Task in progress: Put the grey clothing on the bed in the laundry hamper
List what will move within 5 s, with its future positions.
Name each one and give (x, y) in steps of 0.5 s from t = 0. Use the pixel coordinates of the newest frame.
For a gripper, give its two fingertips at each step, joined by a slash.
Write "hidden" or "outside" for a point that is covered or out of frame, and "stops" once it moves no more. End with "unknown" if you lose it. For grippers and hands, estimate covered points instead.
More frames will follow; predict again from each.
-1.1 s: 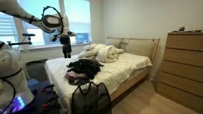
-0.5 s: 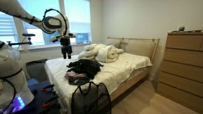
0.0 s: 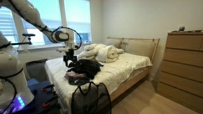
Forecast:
grey garment: (79, 80) (79, 80) (79, 80) (79, 80) (79, 80) (79, 80) (79, 80) (79, 77) (77, 67) (72, 59) (74, 58)
gripper: (74, 66)/(67, 66) (76, 71)/(68, 69) (76, 74)/(70, 72) (80, 79)/(73, 78) (83, 80)/(76, 80) (83, 81)/(79, 81) (82, 81)/(82, 81) (81, 73)/(80, 73) (77, 57)/(77, 57) (73, 45)/(72, 45) (74, 42)/(74, 42)

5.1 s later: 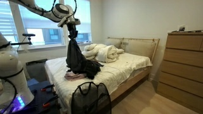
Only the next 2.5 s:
grey garment: (75, 58) (78, 62) (79, 81) (80, 102) hidden hidden
gripper: (75, 43)/(75, 43) (78, 47)/(78, 47) (80, 54)/(80, 54) (81, 56)/(78, 57) (84, 54)/(77, 55) (88, 49)/(80, 52)

